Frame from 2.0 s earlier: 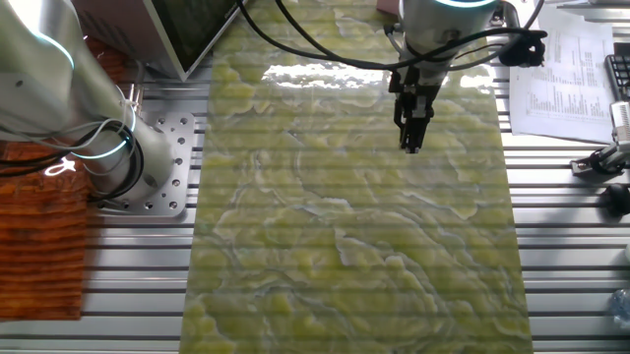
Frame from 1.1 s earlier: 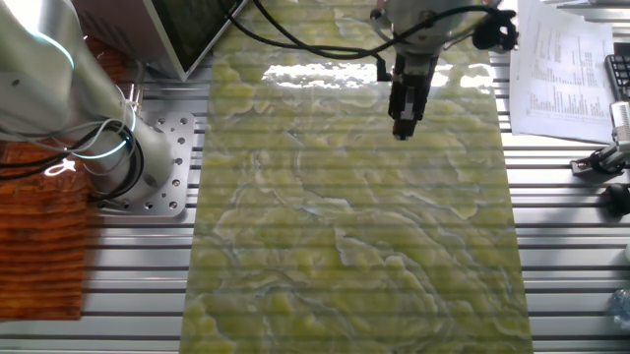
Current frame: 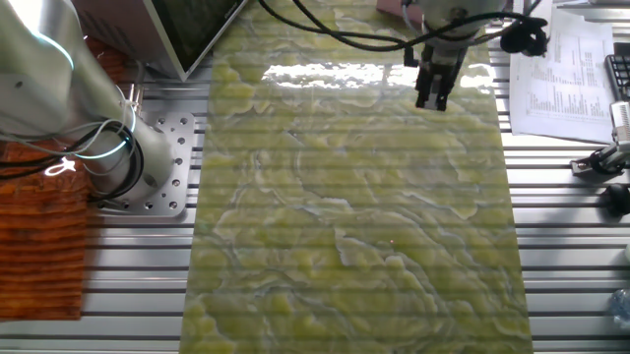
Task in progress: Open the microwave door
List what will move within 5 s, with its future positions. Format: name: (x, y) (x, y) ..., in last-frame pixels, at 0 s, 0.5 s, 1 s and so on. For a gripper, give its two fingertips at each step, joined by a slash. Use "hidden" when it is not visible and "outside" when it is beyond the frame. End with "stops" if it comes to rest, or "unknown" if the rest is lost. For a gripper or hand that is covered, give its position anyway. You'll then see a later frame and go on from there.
black robot gripper: (422, 106)/(440, 109) (424, 91)/(445, 96) (425, 80)/(448, 85) (424, 73)/(451, 77) (421, 69)/(444, 71) (421, 70)/(442, 71) (423, 72)/(446, 72) (423, 68)/(455, 65) (421, 66)/(461, 54) (425, 60)/(463, 47) (423, 56)/(455, 50)

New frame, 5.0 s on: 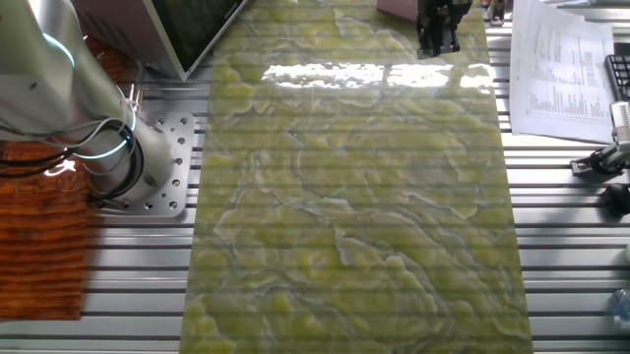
black robot gripper: (423, 56)/(455, 50) (421, 44)/(447, 40) (418, 28)/(438, 27) (416, 9)/(434, 7) (414, 9)/(434, 7) (416, 8)/(435, 6) (417, 8)/(436, 5) (416, 7)/(434, 3) outside outside outside

